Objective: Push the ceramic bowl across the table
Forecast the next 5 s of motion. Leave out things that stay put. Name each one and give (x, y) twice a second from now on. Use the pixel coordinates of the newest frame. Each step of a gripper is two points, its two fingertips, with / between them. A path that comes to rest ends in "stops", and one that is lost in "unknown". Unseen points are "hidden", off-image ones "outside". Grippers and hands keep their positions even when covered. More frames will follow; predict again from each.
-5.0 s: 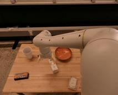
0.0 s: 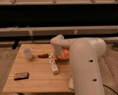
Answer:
white plastic bottle: (54, 66) (53, 67) (53, 67) (53, 67) (52, 67) (52, 67) (51, 67) (51, 68) (51, 68) stops
robot's right gripper: (51, 58)/(62, 57) (52, 57)/(63, 57) (52, 57)/(63, 57) (53, 57)/(63, 56) (52, 57)/(63, 57) (52, 58)/(62, 57) (51, 58)/(62, 57) (51, 58)/(62, 57) (51, 59)/(62, 57) (51, 59)/(62, 57) (51, 60)/(61, 59)

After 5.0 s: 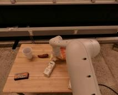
robot's right gripper: (51, 60)/(61, 59) (50, 60)/(61, 58) (50, 60)/(61, 58) (49, 61)/(60, 58) (49, 61)/(59, 58) (48, 61)/(59, 58) (47, 62)/(57, 58) (46, 62)/(57, 59) (46, 63)/(57, 59) stops

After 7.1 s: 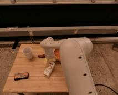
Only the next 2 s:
orange ceramic bowl: (62, 55) (59, 56) (57, 57) (56, 57) (54, 58)
white plastic bottle: (50, 69) (48, 71) (48, 72) (47, 73) (48, 74)
dark red pepper: (43, 56) (43, 56) (42, 56) (41, 56) (41, 56)
robot's right gripper: (46, 65)/(55, 59) (43, 68)/(52, 61) (43, 69)/(51, 62) (42, 70)/(50, 63) (40, 71)/(49, 63)

